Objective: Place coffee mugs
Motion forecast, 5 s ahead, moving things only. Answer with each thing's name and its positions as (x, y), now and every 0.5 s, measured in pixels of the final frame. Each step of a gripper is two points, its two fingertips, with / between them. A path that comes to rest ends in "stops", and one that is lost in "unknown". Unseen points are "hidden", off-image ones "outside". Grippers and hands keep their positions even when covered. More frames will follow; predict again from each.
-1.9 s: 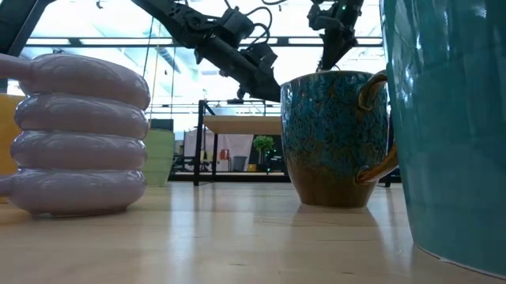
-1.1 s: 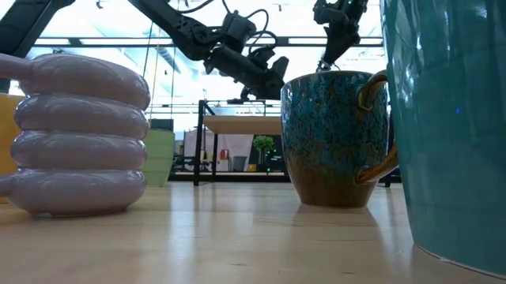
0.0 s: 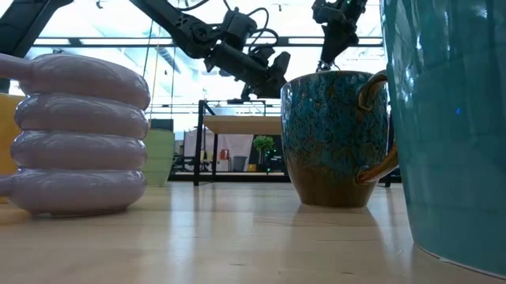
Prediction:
robot's left gripper: (290, 95)/(295, 92) (292, 96)/(297, 93) (293, 99)/(299, 96) (292, 97)/(298, 94) (287, 100)/(293, 98) (290, 99)/(295, 96) (290, 97)/(296, 95) (278, 82)/(283, 79) (219, 54)/(223, 49) (162, 80)/(162, 74) (155, 126)/(155, 123)
robot's right gripper: (322, 60)/(326, 62) (322, 59)/(326, 62) (322, 59)/(326, 62) (323, 60)/(327, 62) (324, 56)/(328, 58) (323, 55)/(327, 58) (323, 55)/(327, 58) (326, 51)/(329, 54) (327, 47)/(330, 50) (320, 43)/(324, 46) (319, 42)/(323, 45)

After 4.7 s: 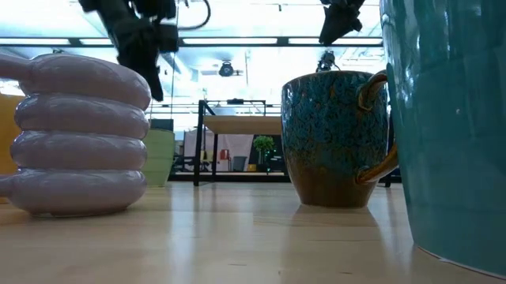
light green mug: (152, 157) (152, 157) (152, 157) (155, 144) (174, 82) (208, 77) (244, 87) (266, 90) (262, 94) (258, 99) (261, 100)
robot's left gripper: (161, 101)/(161, 97) (155, 127)/(155, 125) (156, 148)/(155, 147) (150, 147)/(149, 147) (167, 72)/(166, 72) (211, 73)/(211, 72) (247, 85)/(246, 85) (273, 93)/(274, 92) (277, 99)/(277, 99) (261, 96)/(261, 95) (262, 98)/(262, 98)
robot's right gripper: (319, 42)/(323, 46) (318, 41)/(323, 45) (317, 40)/(322, 44) (316, 39)/(320, 43) (313, 37)/(317, 41) (311, 35)/(315, 39) stops

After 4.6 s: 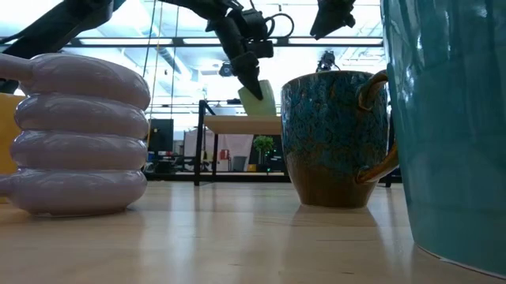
light green mug: (258, 99) (262, 100) (266, 100) (267, 100) (267, 100) (268, 100) (274, 100) (279, 100) stops
robot's left gripper: (261, 98)/(261, 97) (262, 98)/(262, 98) (272, 93)/(272, 92) (267, 76)/(268, 74) (236, 83)/(238, 80) (247, 109)/(247, 108) (260, 115)/(261, 114) (258, 116)/(259, 116) (263, 108)/(264, 109) (267, 104)/(268, 105) (258, 95)/(260, 96)

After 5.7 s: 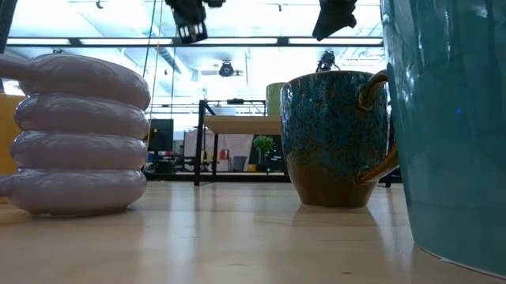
yellow mug: (13, 148) (13, 148) (13, 148) (13, 148) (13, 148) (31, 132) (123, 57) (198, 29) (220, 47) (228, 70) (234, 87)
robot's left gripper: (196, 24)/(194, 15) (117, 8)/outside (15, 57)/(1, 46) (22, 85)/(1, 68) (19, 131)/outside (14, 131)/(11, 131) (110, 41)/(108, 38) (196, 16)/(194, 15) (218, 42)/(217, 41) (227, 69)/(226, 68) (238, 86)/(238, 86)
robot's right gripper: (313, 36)/(317, 40) (310, 32)/(314, 37) (309, 31)/(313, 36) (309, 31)/(313, 36) (309, 31)/(313, 36) (309, 31)/(313, 36) (309, 31)/(313, 36) (308, 31)/(313, 36) (307, 30)/(312, 35) stops

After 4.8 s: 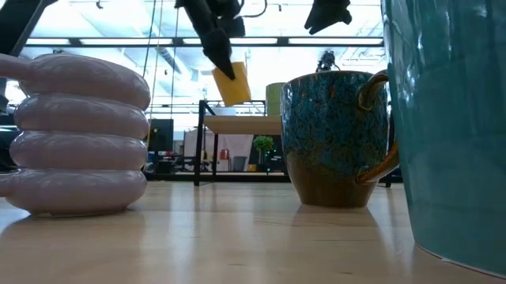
yellow mug: (232, 84) (237, 93) (242, 101) stops
robot's left gripper: (233, 79)/(233, 78) (242, 99)/(242, 99) (243, 100)/(243, 100) (244, 101)/(244, 100) (246, 100)/(246, 99) (249, 93)/(250, 93) (252, 85)/(253, 83) (247, 38)/(247, 33) outside outside outside
robot's right gripper: (305, 28)/(310, 33) (304, 27)/(309, 33) (304, 27)/(309, 33) (304, 27)/(309, 33) (304, 27)/(308, 32) (304, 27)/(308, 32) (304, 27)/(308, 32) (303, 24)/(306, 29) (299, 7)/(300, 15) (299, 3)/(301, 13) outside/(315, 7)

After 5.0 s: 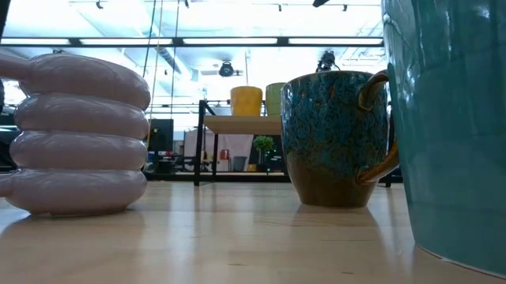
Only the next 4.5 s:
pink ribbed mug: (76, 134) (76, 134) (76, 134) (76, 134) (76, 134) (76, 134) (79, 134) (84, 126) (102, 111) (157, 109)
robot's left gripper: outside outside outside outside outside outside/(1, 14) outside outside (100, 40)/(108, 36) (144, 55)/(152, 52)
robot's right gripper: outside/(315, 7) outside/(342, 1) outside outside outside outside outside outside stops

